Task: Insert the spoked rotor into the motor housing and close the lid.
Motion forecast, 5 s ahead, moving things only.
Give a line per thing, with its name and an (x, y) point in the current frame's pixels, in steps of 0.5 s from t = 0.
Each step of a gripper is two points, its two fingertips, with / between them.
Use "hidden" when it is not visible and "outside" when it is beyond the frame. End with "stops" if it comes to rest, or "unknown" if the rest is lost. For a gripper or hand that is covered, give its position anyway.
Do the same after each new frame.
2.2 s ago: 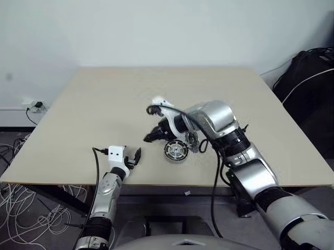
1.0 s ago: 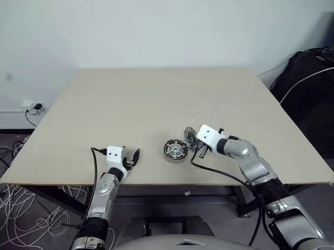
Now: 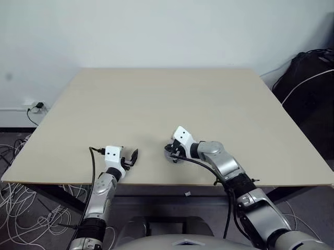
left gripper: (122, 147)/(138, 149) (122, 146)/(137, 148) (122, 146)/(137, 148) (120, 146)/(136, 148) (120, 146)/(135, 148) (119, 147)/(135, 148) (119, 147)/(134, 149) (119, 147)/(134, 149) (119, 147)/(135, 149) (120, 147)/(135, 148) (140, 144)/(150, 146)
right gripper: (164, 148)/(167, 145) (163, 133)/(166, 129) (173, 148)/(180, 133) (171, 156)/(177, 139) stops

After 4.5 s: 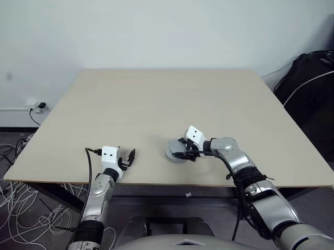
left gripper: (120, 147)/(135, 148) (140, 144)/(150, 146) (161, 140)/(166, 143) (173, 141)/(174, 144) (171, 146)/(173, 148) (172, 146)/(174, 149) (173, 147)/(175, 149) (175, 147)/(177, 149) stops
right gripper: (172, 154)/(177, 140) (171, 154)/(177, 140) (169, 154)/(176, 140) (169, 154)/(175, 140) (169, 154)/(176, 140) (170, 155)/(177, 140) (174, 155)/(182, 141) (182, 156)/(192, 144) (187, 156)/(198, 147) (189, 153)/(192, 149) (195, 155)/(184, 149)

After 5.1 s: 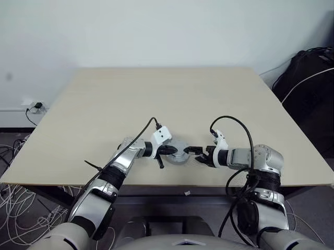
grey round motor housing: (177, 153) (175, 153) (173, 152) (171, 152) (171, 152) (170, 152) stops
grey motor lid: (177, 150) (175, 150) (173, 150) (171, 149) (171, 149) (170, 149) stops
left gripper: (176, 148)/(178, 151) (175, 149)/(177, 152) (175, 149)/(177, 151) (175, 148)/(176, 150) (173, 147)/(175, 149) (171, 146)/(173, 148) (171, 147)/(172, 149) (170, 147)/(171, 149) (170, 148)/(172, 150) (169, 145)/(171, 147) (169, 144)/(170, 146)
right gripper: (195, 158)/(184, 150) (189, 156)/(181, 145) (186, 155)/(178, 142) (184, 155)/(177, 144) (183, 155)/(179, 149) (182, 155)/(177, 147) (180, 158)/(171, 147) (177, 159)/(167, 149) (179, 156)/(170, 144) (179, 153)/(174, 146) (180, 153)/(175, 148)

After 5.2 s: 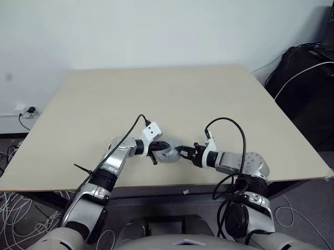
grey round motor housing: (168, 151) (168, 139) (155, 128) (152, 131) (147, 137) (147, 140) (147, 142) (135, 141) (117, 141) (100, 142) (100, 143)
grey motor lid: (168, 148) (167, 136) (155, 125) (151, 128) (147, 135) (147, 137) (147, 140) (134, 139) (117, 139) (100, 140) (100, 140)
left gripper: (169, 144)/(170, 146) (137, 157)/(142, 137) (139, 151)/(141, 139) (145, 146)/(142, 134) (147, 149)/(146, 131) (146, 150)/(146, 134) (145, 151)/(146, 136) (133, 148)/(133, 133) (116, 145)/(115, 132) (100, 143)/(98, 131) (101, 145)/(98, 132)
right gripper: (180, 153)/(175, 148) (178, 143)/(174, 136) (167, 132)/(163, 126) (164, 135)/(160, 128) (161, 140)/(156, 134) (165, 140)/(159, 132) (169, 141)/(162, 130) (174, 142)/(166, 132) stops

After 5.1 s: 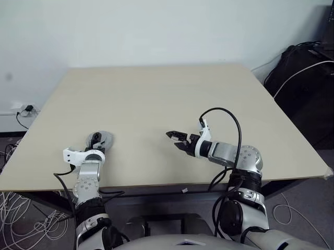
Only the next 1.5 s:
left gripper: (101, 146)/(98, 133) (106, 154)/(109, 140) (124, 134)/(140, 129) (114, 129)/(134, 131)
right gripper: (174, 143)/(166, 133) (175, 143)/(167, 133) (183, 136)/(177, 131) (189, 135)/(207, 128)

